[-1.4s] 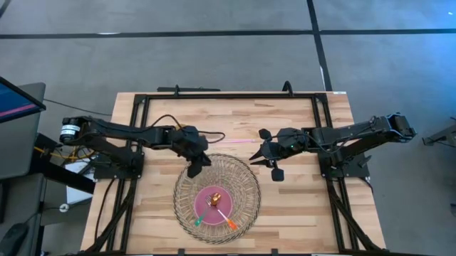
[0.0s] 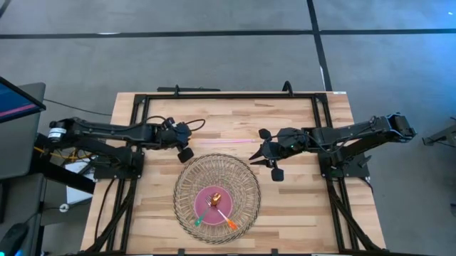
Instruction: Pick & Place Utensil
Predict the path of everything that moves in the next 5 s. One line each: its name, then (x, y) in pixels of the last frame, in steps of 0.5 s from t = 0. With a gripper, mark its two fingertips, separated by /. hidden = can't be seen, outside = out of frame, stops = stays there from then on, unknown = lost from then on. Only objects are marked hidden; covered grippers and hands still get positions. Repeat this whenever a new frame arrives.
yellow plastic cup: hidden hidden hidden hidden hidden (190, 140) (201, 158) (200, 165) (199, 166) (202, 166) (205, 163)
robot's left gripper: (188, 136)/(189, 138) (188, 135)/(189, 137) (186, 136)/(187, 138) (184, 137)/(186, 139) (185, 138)/(186, 138) (195, 143)/(195, 143) (202, 162)/(202, 162) (200, 170)/(200, 171) (199, 171)/(199, 171) (204, 172)/(204, 174) (207, 165)/(208, 169)

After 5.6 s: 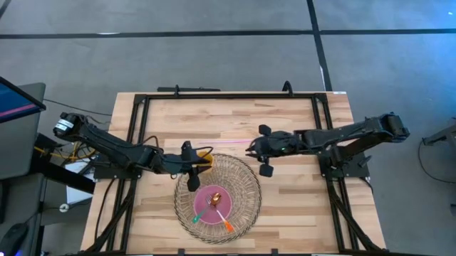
pink drinking straw: (229, 142) (229, 142) (229, 141) (229, 140) (229, 142) (228, 146) (228, 150) stops
robot's left gripper: (210, 162)/(211, 166) (211, 161)/(212, 166) (211, 162)/(212, 166) (211, 162)/(212, 166) (211, 162)/(212, 166) (211, 161)/(212, 166) (221, 153)/(222, 157) (228, 147)/(229, 154) (229, 148)/(229, 154) (229, 148)/(229, 152) (229, 152)/(229, 153)
robot's right gripper: (246, 155)/(246, 151) (241, 149)/(243, 141) (241, 145)/(243, 137) (240, 144)/(240, 141) (243, 146)/(243, 146) (245, 151)/(245, 151) stops

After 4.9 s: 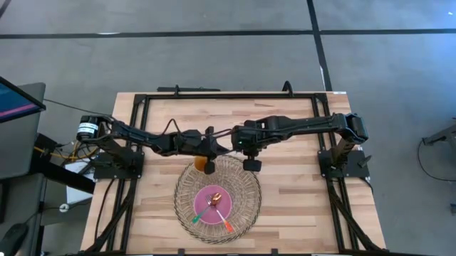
pink drinking straw: (228, 151) (229, 150) (226, 143) (220, 151) (208, 161) (211, 159) (218, 151) (219, 156) stops
robot's left gripper: (229, 151)/(229, 152) (229, 153)/(229, 153) (230, 143)/(230, 143) (221, 147)/(221, 147) (212, 164)/(212, 164) (209, 160)/(209, 160) (217, 154)/(217, 154) (218, 160)/(218, 160) (218, 159)/(218, 160) (217, 157)/(217, 158) (217, 153)/(218, 157)
robot's right gripper: (244, 151)/(244, 151) (243, 147)/(243, 142) (251, 128)/(252, 120) (264, 135)/(267, 128) (262, 138)/(264, 132) (260, 142)/(262, 136) (260, 142)/(262, 136) (245, 148)/(246, 143) (233, 147)/(233, 147) (226, 146)/(226, 146) (225, 145)/(225, 145)

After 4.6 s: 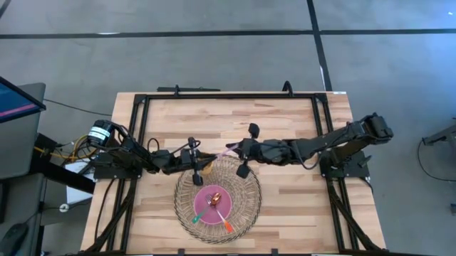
robot's left gripper: (217, 156)/(217, 157) (217, 153)/(218, 157) (215, 151)/(216, 155) (210, 145)/(210, 145) (196, 136)/(196, 136) (177, 134)/(177, 134) (173, 143)/(173, 144) (175, 146)/(175, 147) stops
robot's right gripper: (226, 147)/(226, 147) (225, 145)/(225, 145) (230, 141)/(230, 141) (252, 131)/(252, 131) (259, 130)/(259, 130) (277, 129)/(277, 129) (292, 134)/(292, 134) (297, 137)/(297, 137) (293, 142)/(293, 142) (288, 147)/(288, 147) (286, 148)/(286, 148)

